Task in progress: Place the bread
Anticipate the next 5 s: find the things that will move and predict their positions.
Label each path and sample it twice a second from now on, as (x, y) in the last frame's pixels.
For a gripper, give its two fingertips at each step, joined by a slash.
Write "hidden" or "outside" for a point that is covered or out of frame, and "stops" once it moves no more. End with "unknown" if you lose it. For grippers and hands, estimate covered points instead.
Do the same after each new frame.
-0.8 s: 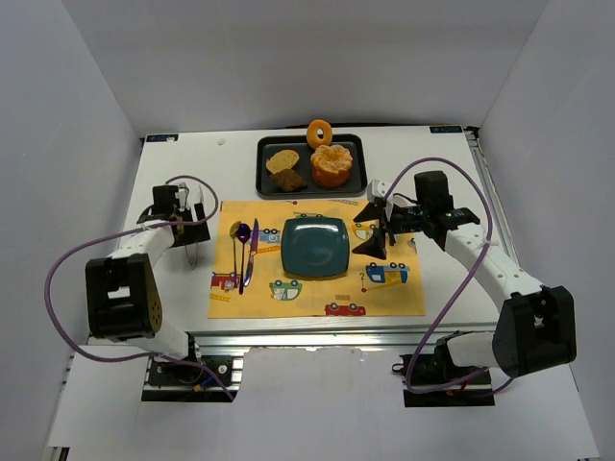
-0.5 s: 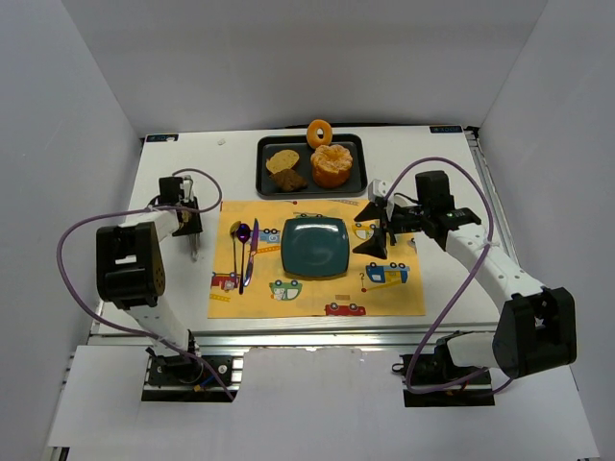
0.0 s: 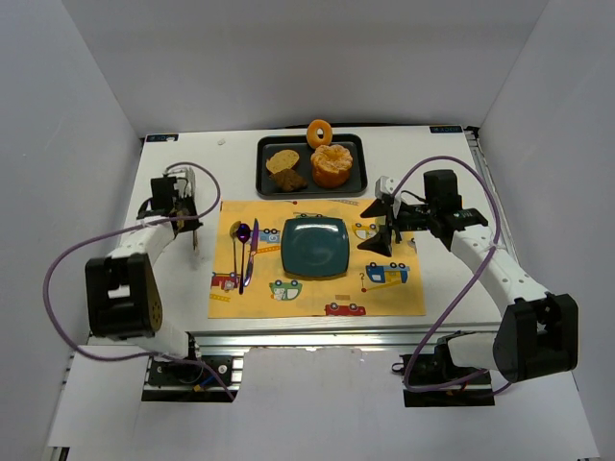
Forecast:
metal tongs: (192, 209) (225, 197) (244, 194) (250, 196) (253, 196) (254, 197) (252, 185) (260, 215) (266, 245) (262, 238) (234, 225)
dark brown bread piece: (288, 180) (288, 180) (288, 180) (288, 180) (288, 180) (288, 180) (289, 161) (305, 195) (314, 232) stops
robot's left gripper: (197, 222)/(197, 222) (229, 202)/(238, 201) (236, 201)/(246, 197) (244, 207)/(253, 203) (247, 204)/(257, 201) (252, 206)/(257, 204) (253, 198)/(256, 197) (255, 220)/(257, 219) (264, 257)/(267, 256) (260, 255)/(268, 252) (235, 224)/(235, 224)

